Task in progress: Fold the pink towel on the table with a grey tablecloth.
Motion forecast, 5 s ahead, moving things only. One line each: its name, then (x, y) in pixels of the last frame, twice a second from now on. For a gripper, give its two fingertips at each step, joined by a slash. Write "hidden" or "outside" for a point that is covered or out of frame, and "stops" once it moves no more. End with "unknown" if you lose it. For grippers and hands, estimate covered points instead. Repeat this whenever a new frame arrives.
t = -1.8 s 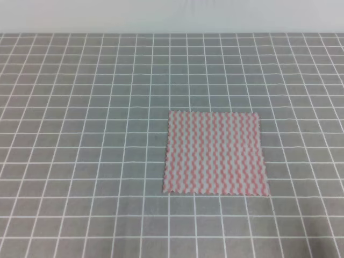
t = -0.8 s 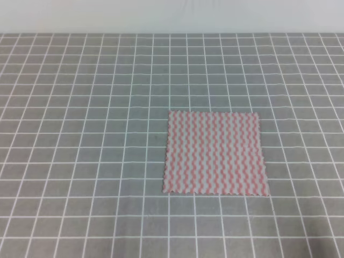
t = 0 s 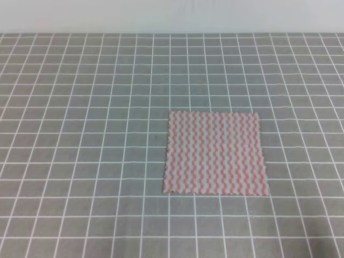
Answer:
left gripper: outside outside outside outside outside (114, 153)/(118, 175) (129, 145)/(134, 163) (142, 139)/(148, 153) (142, 139)/(148, 154) (142, 139)/(148, 154) (142, 140)/(147, 157)
right gripper: outside outside outside outside outside (324, 176)/(323, 188) (286, 176)/(292, 188) (255, 174)/(266, 188) (251, 174)/(261, 188) (248, 175)/(258, 190) (244, 166)/(257, 182)

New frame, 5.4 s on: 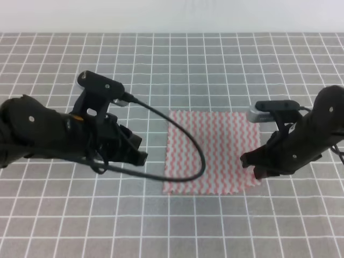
pink zigzag towel: (213, 153) (211, 151) (210, 150) (209, 147) (209, 144) (209, 144) (210, 142) (211, 139) (211, 138) (212, 136) (213, 136)
left gripper: (141, 140)/(146, 159) (138, 162)/(138, 181) (158, 186)/(151, 207) (173, 197)/(166, 223) (174, 191)/(170, 211) (177, 188)/(175, 199) (182, 175)/(181, 184) (186, 160)/(185, 169) (185, 157)/(184, 166) (180, 145)/(180, 155) (187, 136)/(187, 145)
right gripper: (242, 160)/(256, 175) (239, 149)/(252, 164) (238, 143)/(251, 159) (235, 131)/(248, 147) (234, 123)/(246, 138) (234, 121)/(246, 136) (235, 122)/(247, 136) (236, 123)/(248, 137) (237, 124)/(250, 138) (240, 130)/(254, 144) (241, 132)/(256, 147)

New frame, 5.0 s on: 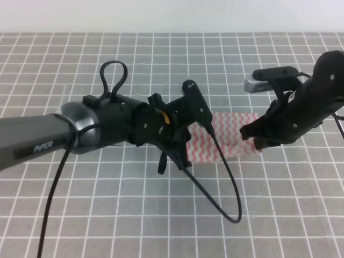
pink zigzag towel: (213, 136) (214, 135) (214, 134) (214, 133) (214, 133) (215, 132) (215, 131) stops
left gripper: (188, 135)/(187, 144) (191, 131)/(190, 139) (188, 126)/(187, 135) (187, 121)/(186, 130) (187, 118)/(186, 126) (187, 117)/(186, 125) (188, 114)/(187, 121) (187, 113)/(187, 120) (187, 113)/(186, 120) (186, 112)/(185, 120) (183, 111)/(182, 119)
right gripper: (241, 132)/(256, 147) (242, 133)/(256, 146) (239, 130)/(254, 142) (237, 127)/(252, 137) (236, 124)/(251, 134) (235, 123)/(250, 131) (236, 119)/(251, 127) (238, 117)/(254, 124) (238, 117)/(254, 125) (237, 121)/(252, 128) (236, 121)/(252, 128)

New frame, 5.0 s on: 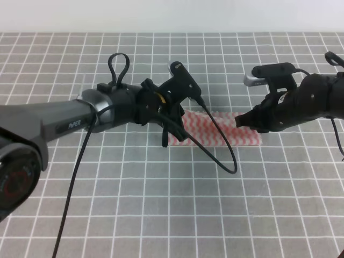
left gripper: (183, 111)/(182, 119) (184, 112)/(185, 126) (180, 110)/(182, 129) (176, 98)/(180, 119) (184, 94)/(192, 115) (196, 118)/(206, 140) (193, 132)/(203, 151) (189, 129)/(197, 148) (187, 108)/(197, 129) (187, 118)/(195, 139) (187, 120)/(195, 140)
right gripper: (236, 121)/(252, 128) (236, 118)/(250, 127) (241, 115)/(253, 124) (242, 110)/(253, 121) (230, 112)/(239, 124) (219, 123)/(229, 134) (221, 128)/(233, 138) (227, 131)/(240, 140) (237, 117)/(248, 128) (237, 121)/(247, 134) (236, 120)/(247, 134)

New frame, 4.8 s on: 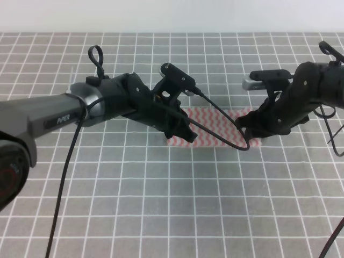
pink zigzag towel: (213, 127) (212, 127) (209, 127) (200, 127) (194, 127) (190, 127) stops
left gripper: (187, 118)/(195, 139) (187, 124)/(195, 143) (185, 119)/(193, 138) (176, 87)/(181, 105) (173, 72)/(176, 92) (174, 70)/(176, 90) (174, 71)/(176, 91) (175, 72)/(175, 92) (175, 72)/(176, 92) (174, 71)/(175, 91) (169, 55)/(171, 77)
right gripper: (236, 123)/(246, 137) (235, 116)/(248, 129) (229, 106)/(241, 121) (217, 97)/(221, 114) (200, 96)/(201, 114) (181, 101)/(181, 118) (183, 97)/(178, 114) (185, 94)/(176, 111) (196, 92)/(185, 111) (200, 90)/(190, 109) (207, 73)/(198, 89)

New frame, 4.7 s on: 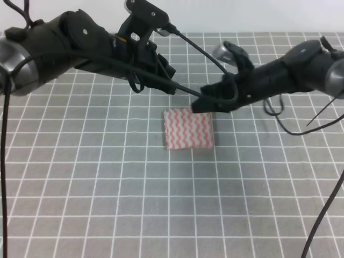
left gripper: (174, 70)/(175, 91) (166, 44)/(168, 68) (148, 33)/(151, 64) (92, 83)/(89, 132) outside outside outside outside outside outside outside
right gripper: (202, 89)/(192, 109) (210, 62)/(202, 75) (229, 41)/(224, 51) (291, 44)/(293, 61) outside outside outside outside outside outside outside

